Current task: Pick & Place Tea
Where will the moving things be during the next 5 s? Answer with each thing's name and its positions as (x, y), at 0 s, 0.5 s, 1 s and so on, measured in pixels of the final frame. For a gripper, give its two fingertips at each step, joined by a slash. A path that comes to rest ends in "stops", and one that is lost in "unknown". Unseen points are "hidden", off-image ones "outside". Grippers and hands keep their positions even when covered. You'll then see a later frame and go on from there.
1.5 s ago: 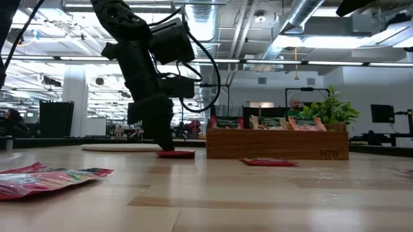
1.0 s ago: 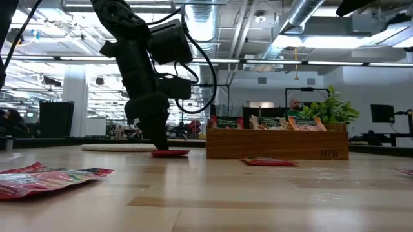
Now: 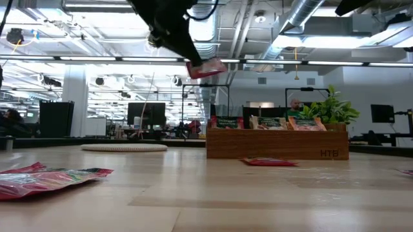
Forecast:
red tea packet: (206, 68) (215, 84) (223, 100) (229, 113) (229, 115) (228, 119) (227, 132) stops
red tea packet: (269, 162) (269, 162) (269, 162) (269, 162) (269, 162) (269, 162) (269, 162) (269, 162) (269, 162) (267, 162) (260, 162)
robot's left gripper: (200, 62)/(200, 62) (224, 73)/(224, 73) (225, 81)/(225, 81) (225, 97)/(225, 97) (226, 99)/(226, 99) (225, 99)/(225, 99) (224, 97)/(226, 103) (253, 67)/(254, 70) (271, 81)/(276, 75) (276, 132)/(283, 131) (253, 164)/(259, 165)
robot's right gripper: (337, 15)/(337, 15) (337, 15)/(337, 15) (337, 15)/(337, 15) (338, 15)/(338, 15) (338, 15)/(338, 15) (337, 14)/(337, 14) (337, 14)/(337, 14) (337, 14)/(337, 14) (336, 13)/(336, 13) (334, 9)/(334, 9) (333, 7)/(333, 7)

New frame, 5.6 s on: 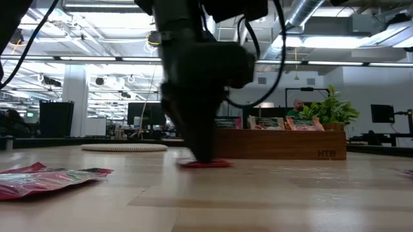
red tea packet: (205, 163) (177, 162) (177, 162) (177, 162) (177, 162) (177, 162) (176, 161) (173, 159) (170, 157) (184, 127) (201, 91)
robot's left gripper: (201, 163)/(206, 164) (196, 94)/(201, 92) (159, 128)/(163, 131) (160, 132)/(164, 137) (152, 134)/(151, 138) (166, 130)/(168, 126) (167, 142)/(171, 140) (159, 162)/(162, 165) (148, 169)/(150, 171) (146, 149)/(146, 149) (161, 105)/(161, 105)

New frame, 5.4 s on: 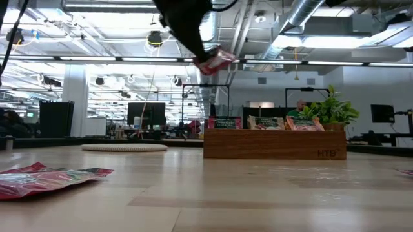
red tea packet: (215, 61) (226, 83) (231, 104) (227, 112) (223, 119) (222, 127) (224, 133) stops
robot's left gripper: (203, 59)/(203, 59) (219, 82)/(219, 82) (224, 94)/(224, 94) (219, 107)/(219, 107) (215, 111)/(215, 111) (216, 110)/(216, 114) (222, 76)/(223, 85) (163, 76)/(160, 78) (139, 77)/(129, 74) (97, 95)/(79, 93) (79, 135)/(59, 139)
robot's right gripper: (328, 6)/(328, 6) (327, 6)/(327, 6) (327, 6)/(327, 6) (327, 6)/(327, 6) (328, 6)/(328, 6) (328, 6)/(328, 6) (327, 5)/(327, 5) (328, 3)/(328, 3) (338, 1)/(338, 1) outside outside

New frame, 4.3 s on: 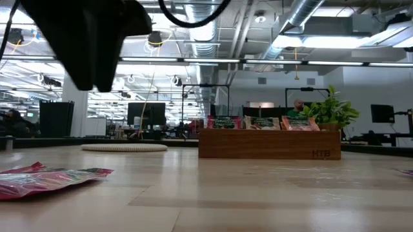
red tea packet: (43, 180) (43, 180) (43, 180) (42, 177) (41, 170) (139, 114) (205, 85) (214, 103) (222, 121) (225, 124) (226, 126)
robot's left gripper: (106, 91)/(91, 89) (97, 112)/(79, 113) (87, 143)/(69, 148) (80, 174)/(56, 182) (60, 188)/(59, 188) (140, 121)/(140, 121) (216, 69)/(216, 69) (234, 87)/(234, 87) (230, 103)/(230, 103) stops

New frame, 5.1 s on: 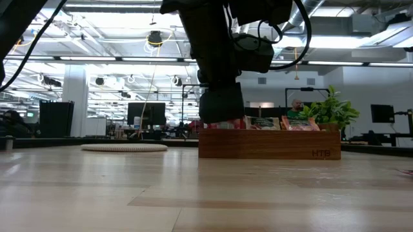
red tea packet: (410, 172) (410, 172) (410, 172) (410, 172) (410, 172) (411, 173) (412, 174) (410, 170) (389, 140) (339, 73) (275, 36)
robot's left gripper: (230, 104)/(230, 106) (230, 77)/(230, 89) (198, 45)/(206, 48) (131, 63)/(135, 69) (90, 59)/(93, 60) (86, 69)/(88, 71) (87, 69)/(88, 72) (90, 70)/(92, 71) (104, 68)/(104, 67) (162, 42)/(165, 36) outside
robot's right gripper: outside outside outside outside outside outside outside outside outside (360, 83)/(360, 83) (265, 36)/(265, 36)

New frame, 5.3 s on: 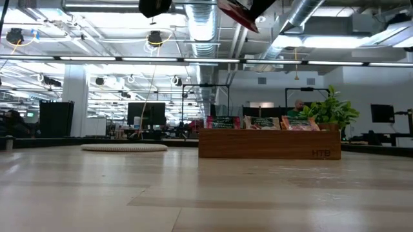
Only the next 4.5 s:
red tea packet: (236, 13) (226, 9) (225, 6) (225, 4) (224, 61) (226, 110) (225, 118) (226, 120) (223, 125) (223, 125)
robot's left gripper: outside outside (219, 3)/outside (220, 2)/(220, 2) (224, 39)/(224, 39) (230, 91)/(230, 91) (228, 99)/(228, 99) (232, 98)/(232, 98) (228, 105)/(228, 105) (226, 106)/(228, 106)
robot's right gripper: (252, 22)/(252, 22) (243, 17)/(243, 17) (240, 15)/(240, 15) (241, 15)/(241, 15) (294, 36)/(290, 35) (348, 26)/(341, 27) (349, 26)/(343, 27) (349, 26)/(343, 27) (345, 28)/(339, 28) (343, 29)/(338, 29)

